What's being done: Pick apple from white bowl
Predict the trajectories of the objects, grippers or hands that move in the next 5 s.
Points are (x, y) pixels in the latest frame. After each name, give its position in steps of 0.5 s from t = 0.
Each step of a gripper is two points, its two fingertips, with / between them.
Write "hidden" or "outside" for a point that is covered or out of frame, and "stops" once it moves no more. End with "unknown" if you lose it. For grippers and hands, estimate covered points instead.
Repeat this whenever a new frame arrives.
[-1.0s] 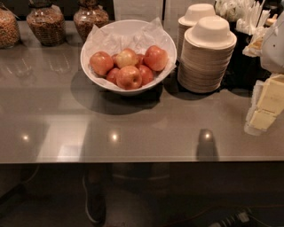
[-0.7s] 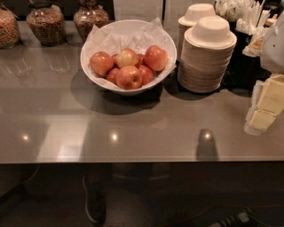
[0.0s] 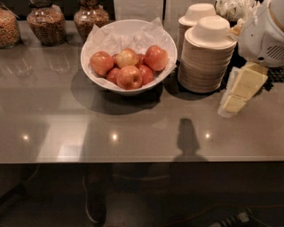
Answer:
robot gripper: (225, 114)/(228, 35) (199, 95)/(199, 21) (177, 78)/(175, 12) (164, 66)/(160, 6) (162, 67)/(160, 7) (161, 68)/(159, 10) (159, 71)/(157, 18) (157, 74)/(155, 26) (156, 75)/(154, 33) (155, 74)/(153, 38) (153, 70)/(153, 43)

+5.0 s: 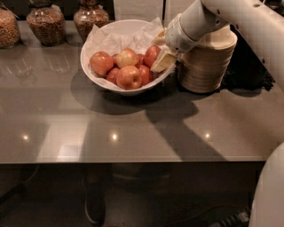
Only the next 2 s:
red apple: (155, 57) (155, 58) (154, 55) (152, 50) (150, 46)
robot gripper: (153, 70)/(153, 43) (153, 70)/(153, 44) (152, 68)/(151, 41) (152, 64)/(149, 36) (151, 60)/(146, 31)

